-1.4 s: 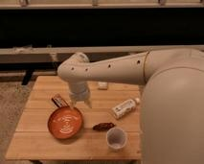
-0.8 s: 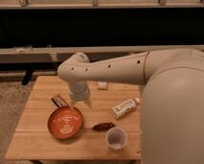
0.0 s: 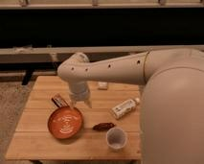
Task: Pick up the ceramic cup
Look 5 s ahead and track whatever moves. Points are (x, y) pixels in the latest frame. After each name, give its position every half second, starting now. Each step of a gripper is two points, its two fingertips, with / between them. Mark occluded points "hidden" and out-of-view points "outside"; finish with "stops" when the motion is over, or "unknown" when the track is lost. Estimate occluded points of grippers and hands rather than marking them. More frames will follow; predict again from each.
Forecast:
robot's right gripper: (71, 108)/(91, 106) (75, 109)/(94, 107) (77, 110)/(97, 108) (80, 111)/(100, 109) (86, 113)/(105, 112) (92, 117)/(112, 117) (94, 119)/(114, 119) (96, 120)/(117, 121) (100, 123)/(121, 125) (101, 124)/(121, 127) (101, 126)/(123, 128)

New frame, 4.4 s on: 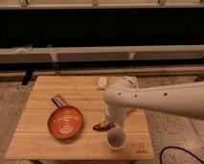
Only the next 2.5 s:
white cup: (117, 139) (116, 136) (118, 139) (119, 139) (119, 136) (120, 133)
robot's right gripper: (101, 124)/(121, 126) (101, 125)/(123, 128) (106, 126)/(118, 128) (110, 128)/(114, 128) (110, 123)/(115, 124) (111, 121)/(115, 122)

